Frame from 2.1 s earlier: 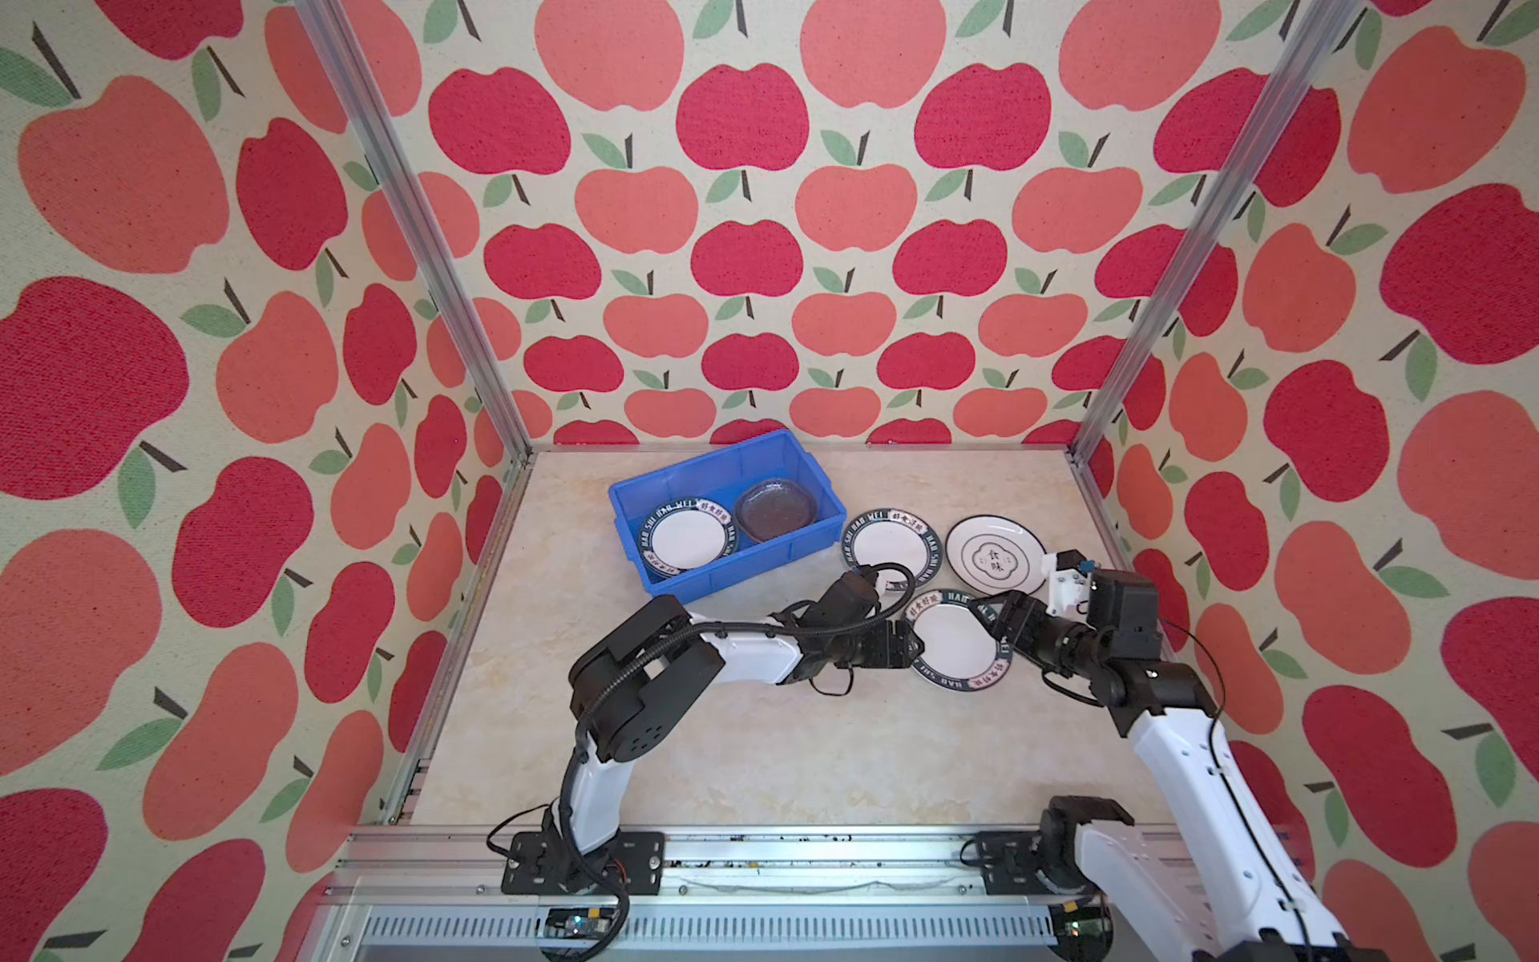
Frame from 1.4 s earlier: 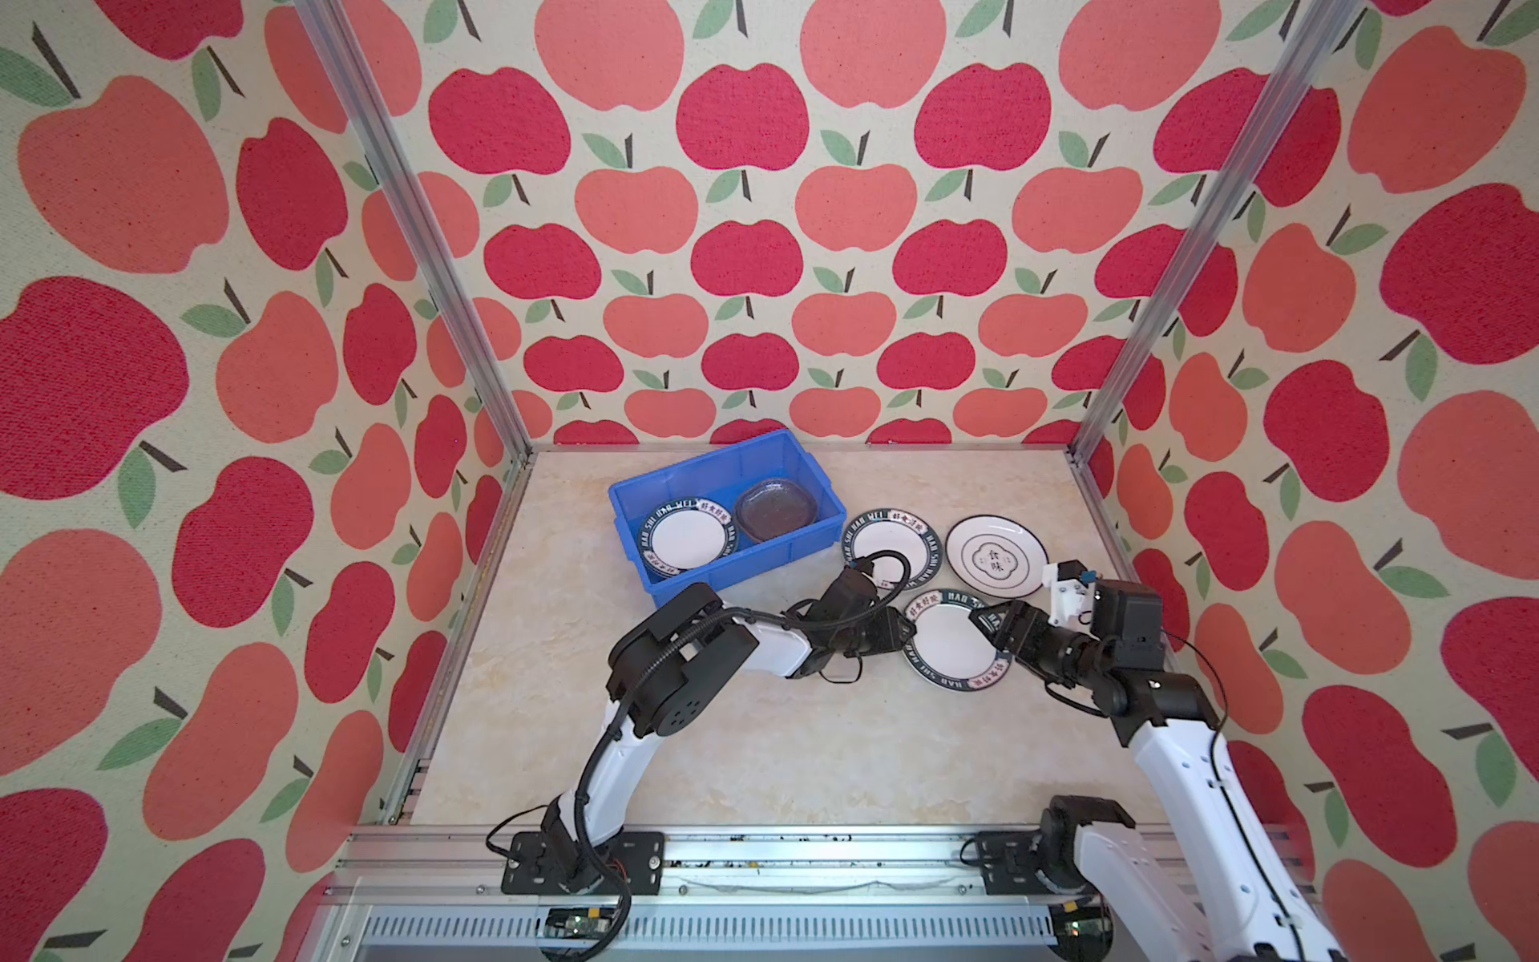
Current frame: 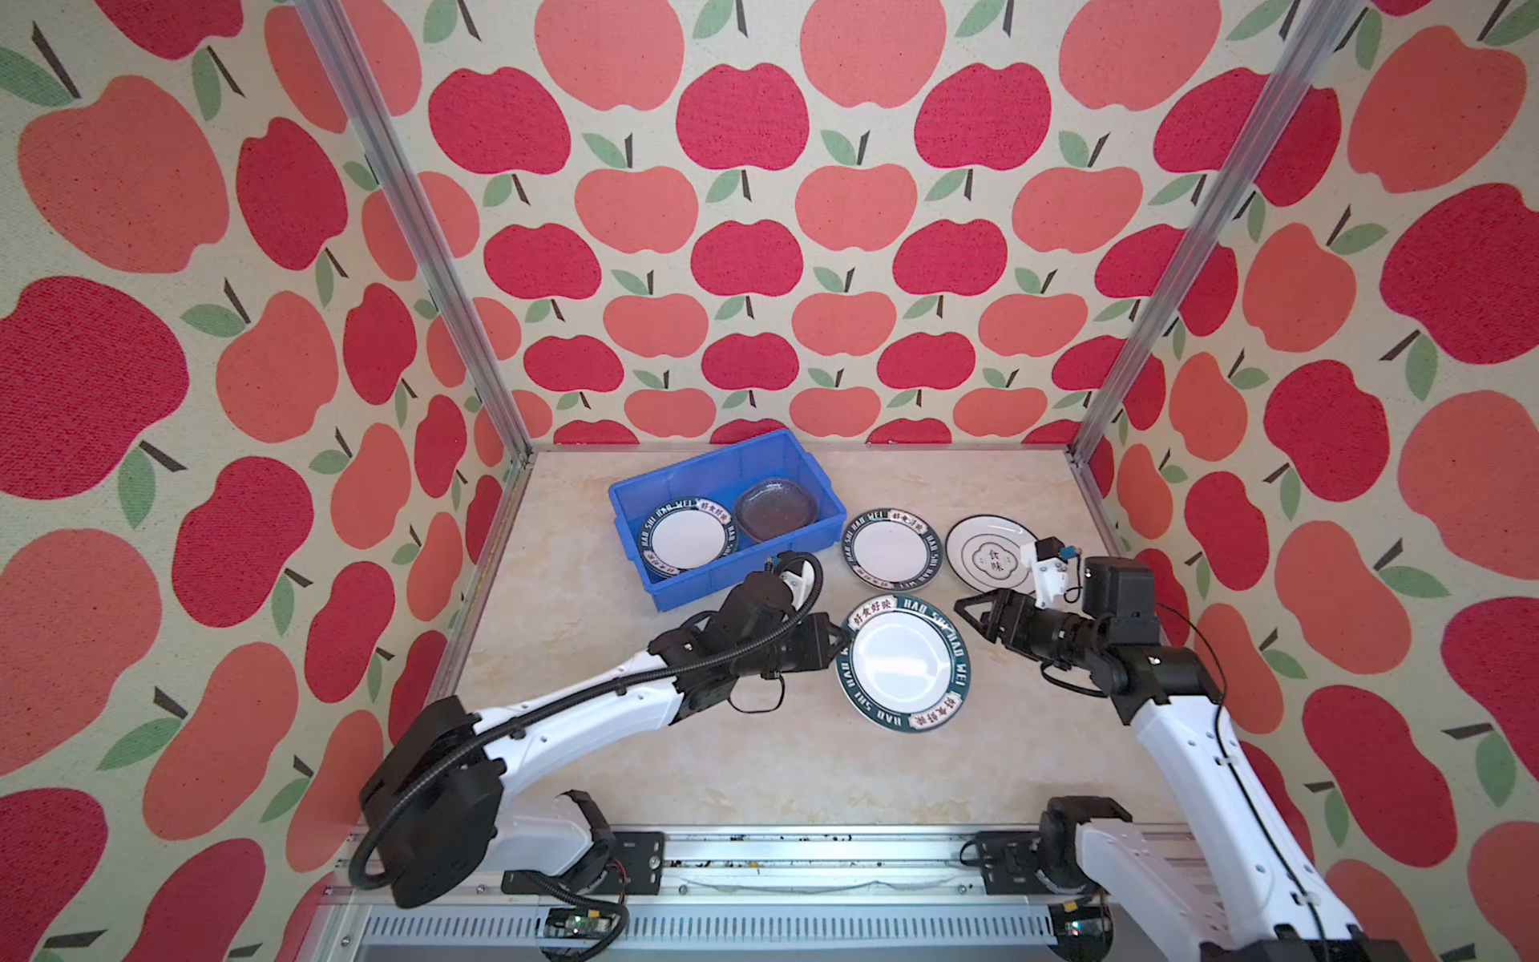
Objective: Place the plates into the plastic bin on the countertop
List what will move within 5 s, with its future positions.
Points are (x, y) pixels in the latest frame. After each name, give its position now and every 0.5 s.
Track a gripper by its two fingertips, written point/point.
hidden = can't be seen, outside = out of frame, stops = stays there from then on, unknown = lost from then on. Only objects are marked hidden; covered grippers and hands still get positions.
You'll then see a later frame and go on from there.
white plate with dark green lettered rim: (904, 664) (821, 633) (754, 606) (737, 566) (707, 503) (697, 519) (690, 532) stops
left gripper: (854, 633)/(849, 645) (771, 619)/(767, 631) (703, 606)/(701, 618) (680, 596)/(690, 606) (643, 592)/(674, 597) (634, 593)/(666, 598) (628, 594)/(662, 599) (630, 593)/(664, 598) (630, 592)/(664, 597) (645, 594)/(678, 601) (687, 595)/(720, 602)
right gripper: (955, 604)/(974, 625) (877, 598)/(898, 615) (807, 589)/(827, 599) (770, 543)/(784, 550) (740, 486)/(752, 493) (723, 497)/(737, 506) (712, 509)/(725, 520) (709, 513)/(720, 528) (706, 500)/(715, 520) (720, 494)/(730, 517) (787, 519)/(799, 541)

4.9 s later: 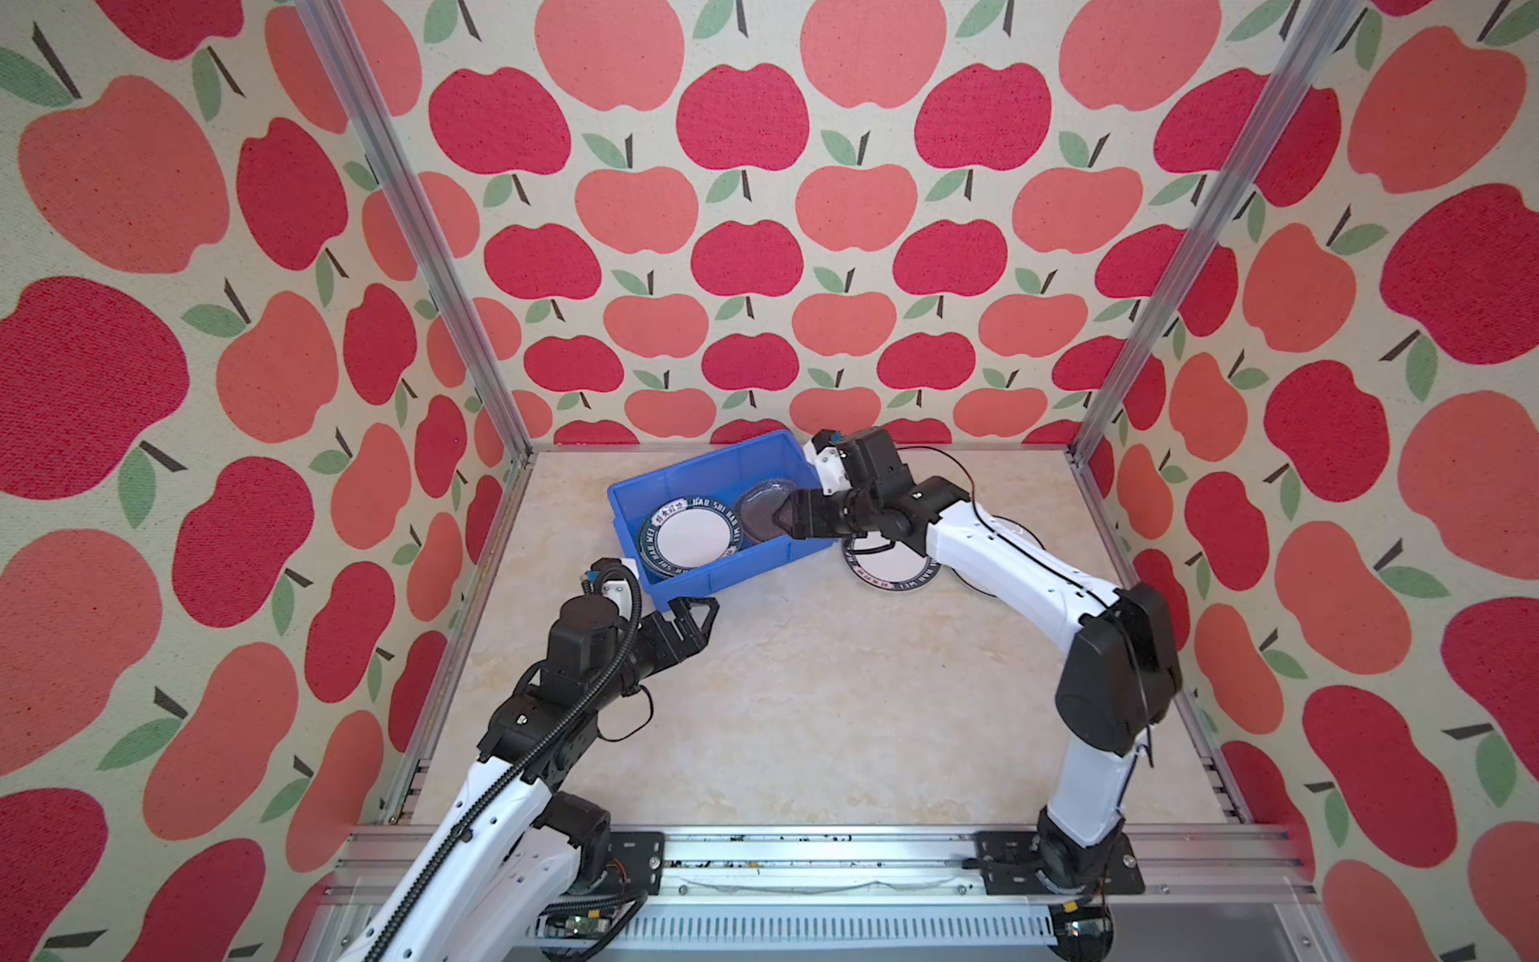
white plate with dark green lettered rim: (892, 548) (892, 548) (892, 548) (892, 548) (892, 548) (889, 548) (879, 507) (866, 437) (744, 468) (698, 502) (686, 523)
left gripper: (685, 596)/(719, 604) (694, 588)/(726, 594) (703, 580)/(733, 584) (707, 575)/(736, 580) (701, 576)/(731, 580) (694, 579)/(725, 581) (672, 576)/(705, 579) (639, 569)/(672, 573) (623, 562)/(656, 567) stops
right gripper: (774, 512)/(786, 534) (837, 546)/(851, 569) (901, 580)/(917, 604) (926, 584)/(940, 608) (918, 576)/(933, 596) (918, 575)/(931, 593) (914, 532)/(920, 550) (906, 461)/(903, 480) (787, 463)/(795, 472) (741, 489)/(753, 496) (728, 508)/(740, 516)

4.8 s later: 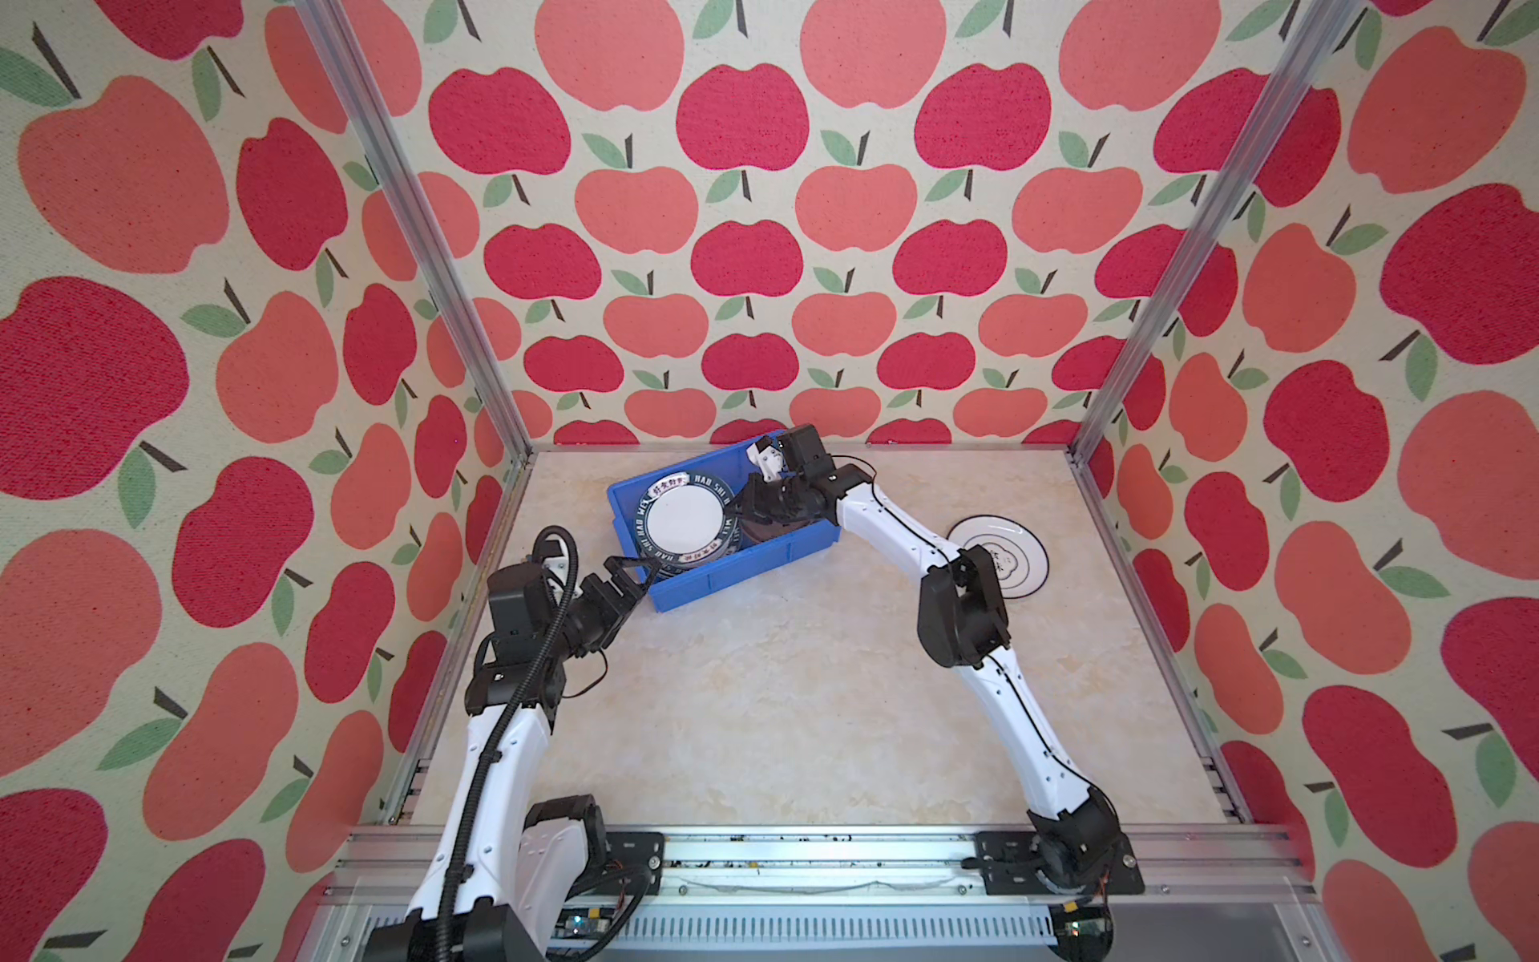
left gripper: (618, 556)/(652, 563) (618, 558)/(652, 565) (623, 560)/(657, 568) (635, 550)/(671, 558) (642, 546)/(678, 553) (646, 546)/(682, 553) stops
right gripper: (729, 505)/(741, 512) (726, 512)/(738, 522) (721, 515)/(733, 527) (731, 487)/(743, 503) (820, 447)/(839, 467) (947, 515)/(964, 537) (996, 570)/(1011, 591) (1016, 599)/(1031, 621) (1012, 591)/(1027, 613) (1012, 585)/(1023, 603) (1012, 581)/(1022, 595)

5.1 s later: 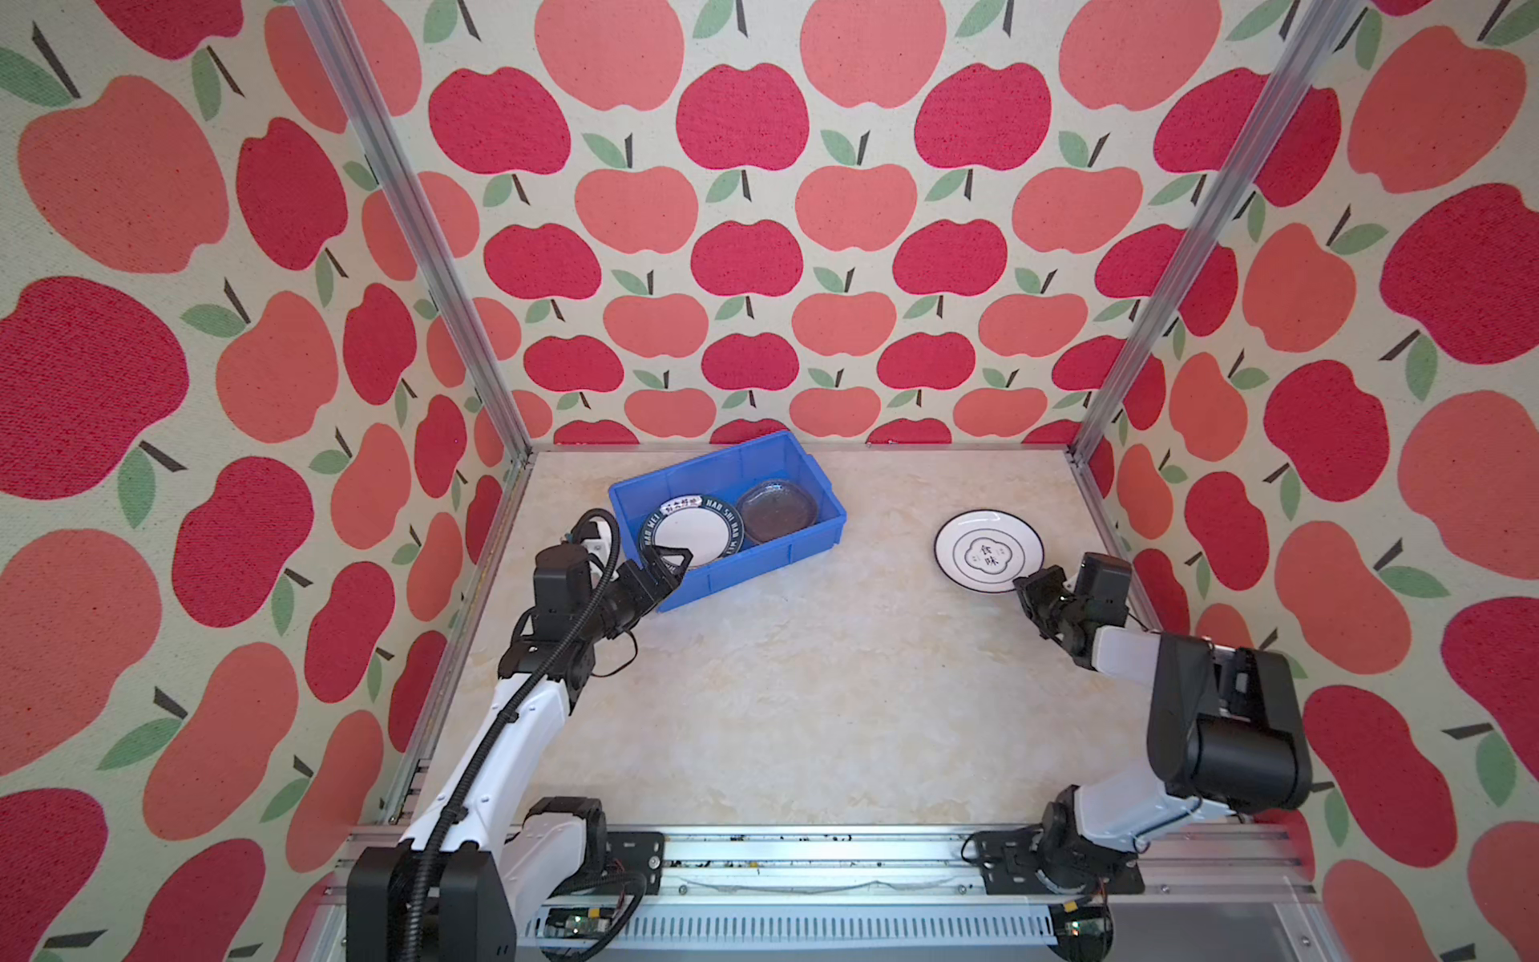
white plate with thin black rim: (988, 551) (962, 474) (858, 478) (755, 483) (688, 495) (695, 514) (695, 526) stops
left gripper: (657, 546)/(690, 553) (659, 548)/(693, 553) (646, 543)/(681, 549) (633, 537)/(670, 544) (625, 529)/(664, 536) (627, 521)/(666, 528) (628, 519)/(666, 527) (632, 519)/(671, 524) (682, 542)/(709, 551) (650, 614)/(679, 608) (617, 603)/(649, 595)
right gripper: (1012, 580)/(1022, 594) (993, 505)/(986, 522) (893, 497)/(893, 510) (793, 488)/(801, 498) (729, 493)/(741, 500) (730, 507)/(742, 515) (727, 514)/(739, 522) (728, 510)/(741, 522) (764, 505)/(776, 526) (888, 582)/(905, 622) (930, 591)/(944, 631)

